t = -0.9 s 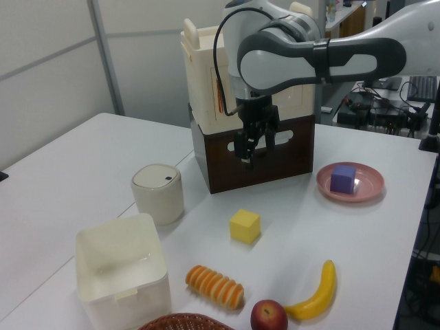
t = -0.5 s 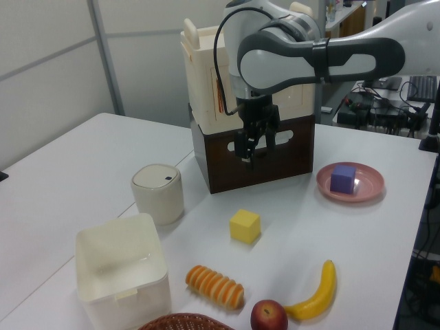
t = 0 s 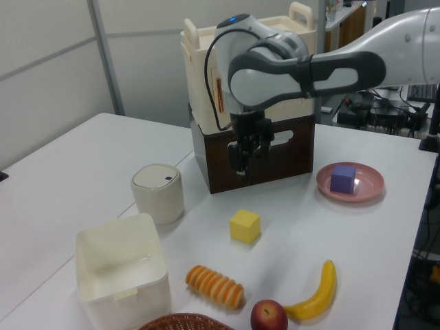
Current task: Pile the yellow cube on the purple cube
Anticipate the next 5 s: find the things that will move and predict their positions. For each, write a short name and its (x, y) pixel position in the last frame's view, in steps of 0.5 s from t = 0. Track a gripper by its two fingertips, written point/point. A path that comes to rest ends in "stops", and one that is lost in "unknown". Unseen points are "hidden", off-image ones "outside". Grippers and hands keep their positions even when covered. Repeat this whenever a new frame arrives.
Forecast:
yellow cube: (245, 226) (245, 226) (245, 226) (245, 226) (245, 226) (245, 224) (275, 178) (316, 150) (332, 145) (335, 146) (341, 151)
gripper: (265, 161)/(246, 180) (250, 177)/(231, 196) (247, 193)/(229, 213) (252, 204)/(236, 223) (254, 213)/(239, 233) (253, 216)/(244, 228) (280, 172)/(273, 182) (322, 143)/(319, 152) (338, 138)/(335, 147) (340, 139)/(337, 148) (347, 145)/(344, 154)

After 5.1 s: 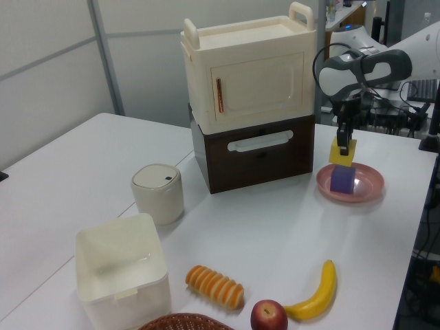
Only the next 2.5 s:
yellow cube: (342, 152) (344, 157) (343, 162) stops
gripper: (348, 145)/(345, 154) (350, 147)/(347, 157) (351, 142)/(346, 157) (338, 137)/(331, 153) (287, 148)/(273, 165) (267, 154)/(249, 174)

